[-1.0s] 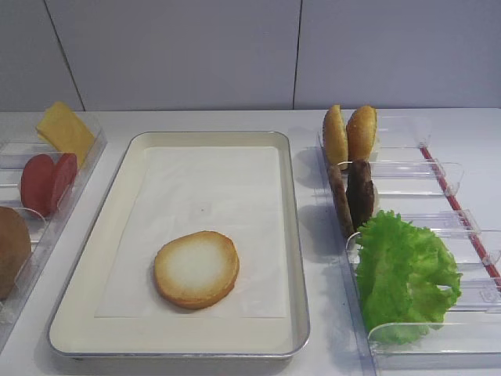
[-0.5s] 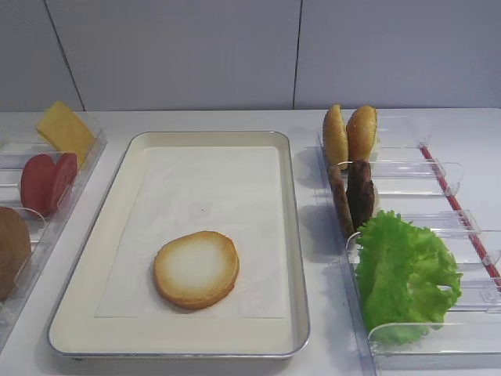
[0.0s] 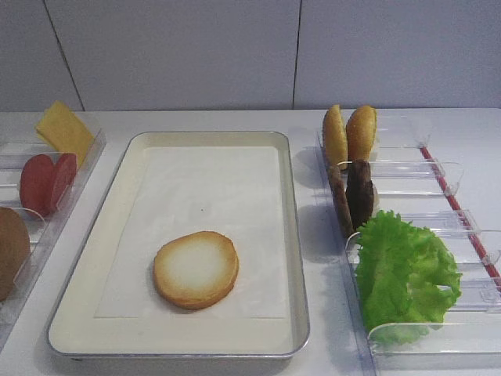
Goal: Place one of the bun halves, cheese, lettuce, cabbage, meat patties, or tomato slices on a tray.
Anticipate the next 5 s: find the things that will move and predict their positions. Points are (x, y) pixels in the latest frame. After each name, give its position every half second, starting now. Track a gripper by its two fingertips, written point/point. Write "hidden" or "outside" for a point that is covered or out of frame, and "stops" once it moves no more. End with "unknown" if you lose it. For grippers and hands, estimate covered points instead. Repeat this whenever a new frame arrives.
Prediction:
green lettuce leaf: (384, 276) (384, 276) (384, 276) (384, 276) (384, 276) (348, 272) (250, 260) (152, 249) (158, 259) (174, 267) (186, 264)
robot's right gripper: outside (409, 227)/(460, 233) (350, 233)/(399, 235) (348, 244)/(395, 246) (350, 245)/(394, 247) (377, 240)/(383, 240) (272, 190)/(277, 191) (142, 215)/(146, 217) (157, 232)/(161, 233) (191, 239)/(195, 239) (205, 239)/(209, 239)

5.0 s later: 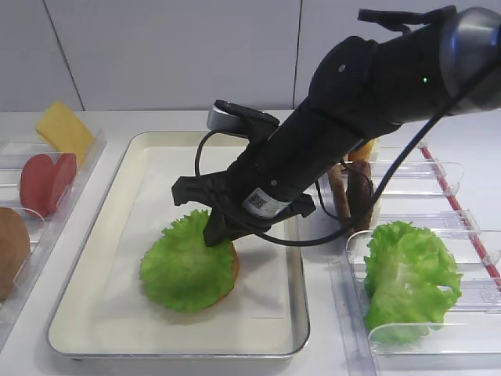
robot's right gripper: (206, 239)/(209, 239) (205, 239)/(214, 239) (198, 243)/(241, 240) (242, 198)/(288, 188) (266, 160)/(315, 146) (352, 156)/(409, 139) outside outside outside outside outside

